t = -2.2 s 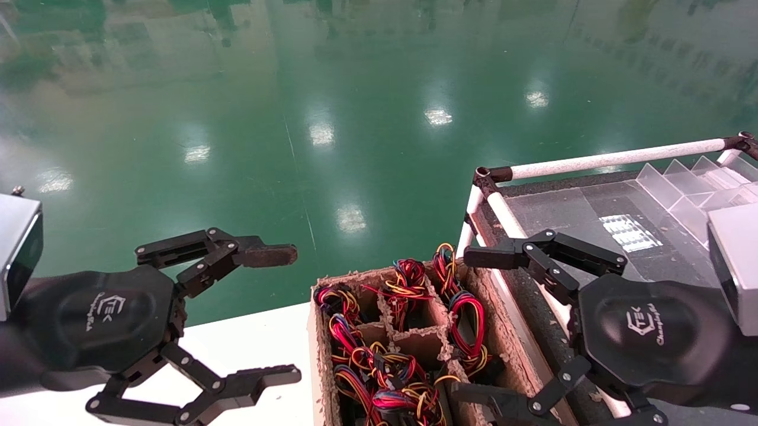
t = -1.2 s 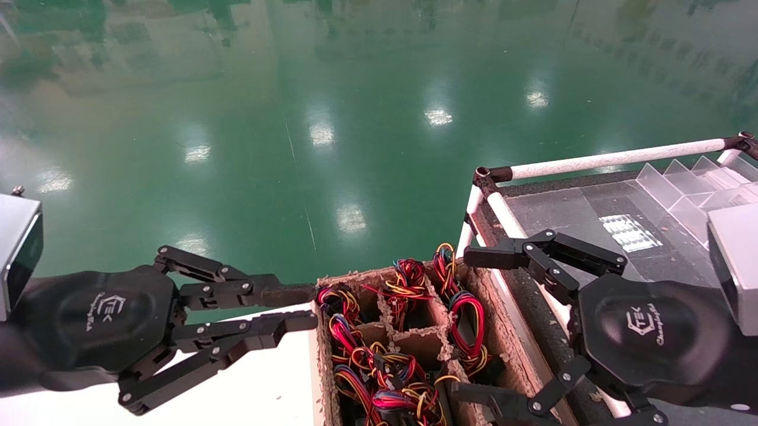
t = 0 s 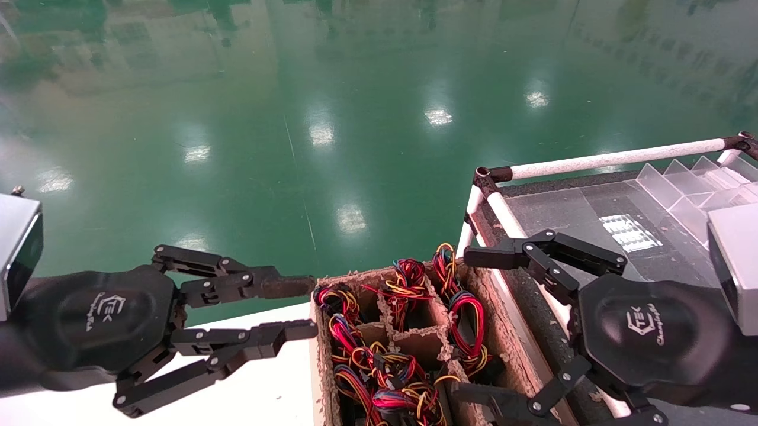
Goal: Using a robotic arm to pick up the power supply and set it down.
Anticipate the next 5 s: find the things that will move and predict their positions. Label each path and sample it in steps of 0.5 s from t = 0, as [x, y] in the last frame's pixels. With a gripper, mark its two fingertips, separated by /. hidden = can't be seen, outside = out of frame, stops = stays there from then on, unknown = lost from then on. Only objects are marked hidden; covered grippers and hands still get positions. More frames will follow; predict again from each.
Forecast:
grey power supply with coloured cables: [475, 370] [475, 370] [475, 370] [475, 370] [475, 370] [475, 371] [475, 373] [476, 375] [477, 364] [486, 308] [524, 217]
robot's left gripper: [314, 320]/[314, 296] [308, 345]/[308, 275] [294, 374]/[296, 256] [288, 383]/[292, 251] stops
robot's right gripper: [460, 384]/[467, 279] [485, 353]/[494, 279] [487, 344]/[496, 288] [476, 346]/[483, 293] [466, 347]/[472, 296] [460, 352]/[464, 308] [458, 345]/[460, 321] [459, 340]/[459, 331] [463, 307]/[463, 302] [484, 218]/[485, 213] [549, 109]/[552, 103]

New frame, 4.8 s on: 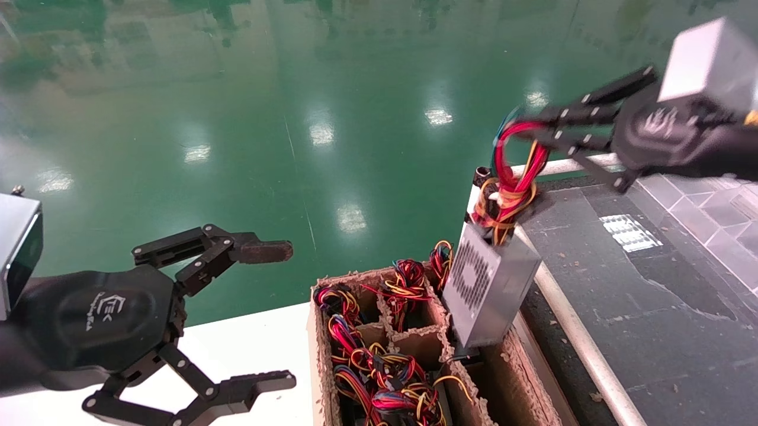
grey power supply with coloured cables: [496, 254] [565, 160] [649, 166] [601, 187] [559, 161] [551, 156] [533, 161] [529, 160] stops
robot's right gripper: [517, 150]/[519, 144] [613, 68]/[616, 62] [691, 82]/[695, 77] [639, 98]/[642, 93] [602, 72]/[605, 68] [567, 74]/[570, 69] [540, 83]/[542, 79] [531, 85]/[533, 81] [533, 81]/[535, 77] [537, 81]/[540, 75] [528, 67]/[542, 48]

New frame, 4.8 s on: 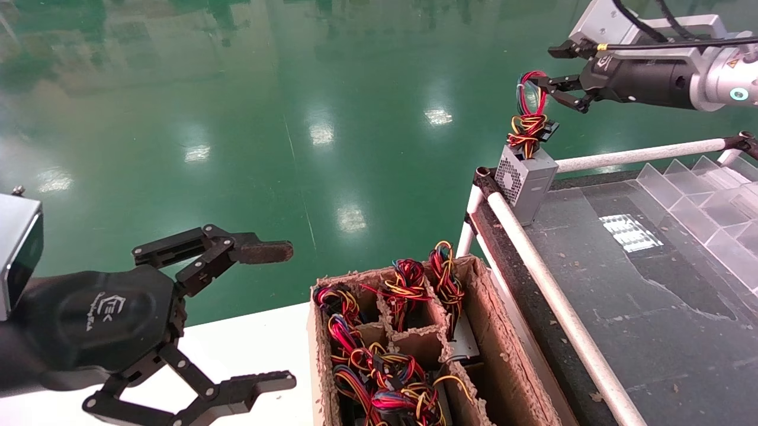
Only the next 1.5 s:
robot's right gripper: [534, 76]/[542, 63] [520, 62]/[544, 33] [506, 93]/[540, 52] [489, 149]/[520, 99]

